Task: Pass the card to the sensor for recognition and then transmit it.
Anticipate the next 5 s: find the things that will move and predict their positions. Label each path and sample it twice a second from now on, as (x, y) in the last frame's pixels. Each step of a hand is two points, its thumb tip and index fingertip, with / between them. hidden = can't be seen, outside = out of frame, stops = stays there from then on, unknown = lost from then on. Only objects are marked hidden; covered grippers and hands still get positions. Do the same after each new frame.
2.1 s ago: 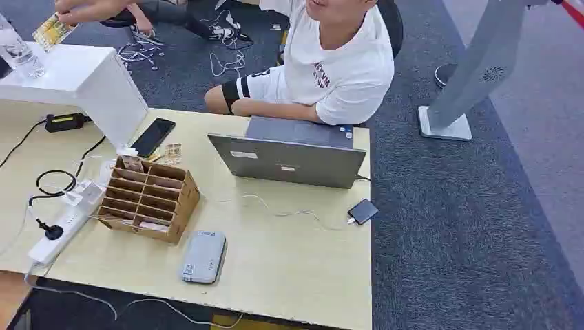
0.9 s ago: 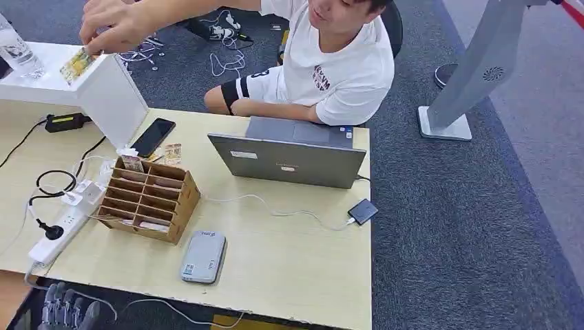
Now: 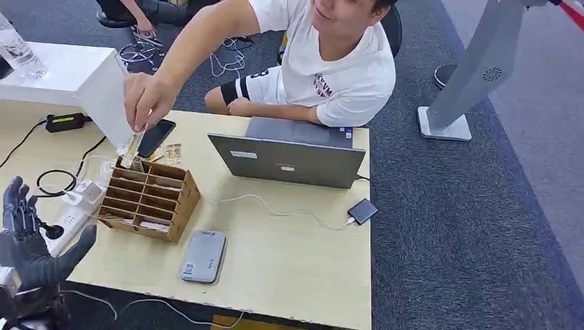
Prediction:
yellow printed card: (133, 148) (134, 157) (146, 135) (149, 118) (160, 138) (170, 159) (182, 186) (193, 213) (194, 234) (186, 246) (193, 218)
left robot hand: (93, 226)/(34, 197) (137, 177)/(77, 120) (153, 136)/(119, 92) (155, 116)/(153, 109) (168, 136)/(166, 128) (181, 157)/(179, 149) (191, 185)/(190, 177) (200, 214)/(201, 205) (200, 236)/(203, 226) (191, 249)/(194, 238) (200, 220)/(203, 211)
human hand on the left: (147, 127)/(138, 130) (153, 139)/(144, 143) (165, 130)/(158, 127) (171, 113)/(162, 106) (198, 116)/(189, 117) (222, 118)/(213, 127) stops
human hand on the right: (233, 104)/(229, 112) (233, 104)/(229, 112) (233, 104)/(229, 112) (235, 103)/(231, 111) (240, 104)/(236, 112) stops

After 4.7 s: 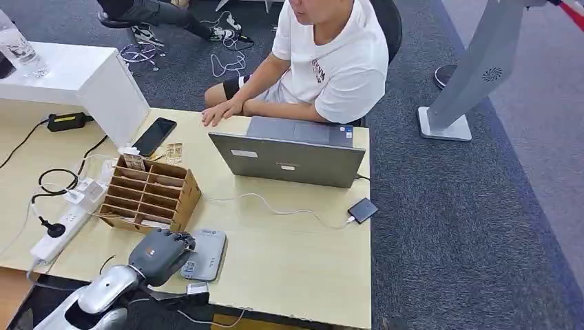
yellow printed card: (183, 251) (202, 190) (172, 67) (178, 90) (185, 113) (199, 134) stops
left robot hand: (189, 253)/(193, 242) (210, 191)/(212, 183) (172, 70)/(171, 58) (170, 91)/(166, 55) (168, 112)/(162, 51) (171, 260)/(161, 222) (145, 264)/(148, 210) (140, 243)/(143, 191) (135, 240)/(139, 187) stops
human hand on the left: (224, 117)/(214, 126) (221, 116)/(208, 122) (182, 69)/(173, 57) (185, 89)/(178, 82) (189, 109)/(182, 107) (208, 108)/(198, 113) outside outside outside outside outside
human hand on the right: (247, 104)/(244, 112) (239, 104)/(235, 112) stops

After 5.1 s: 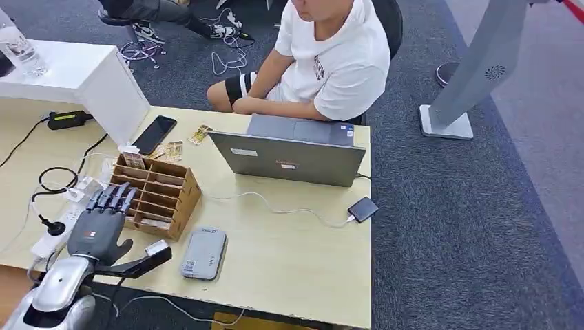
orange printed card: hidden hidden hidden hidden (145, 223) (146, 205) (141, 163) (137, 121) (133, 100) hidden hidden
left robot hand: (130, 241)/(136, 189) (139, 237)/(142, 186) (138, 239)/(142, 187) (140, 231)/(143, 205) (143, 225)/(145, 215) (144, 207)/(145, 198) (138, 166)/(138, 157) (133, 125)/(132, 116) (130, 106)/(129, 95) (143, 123)/(121, 69) (139, 156)/(74, 98)
human hand on the left: outside outside outside outside outside (203, 103)/(198, 107) (176, 98)/(174, 104) (150, 94)/(150, 102) (133, 96)/(136, 105) (131, 133)/(122, 137) (129, 224)/(120, 227)

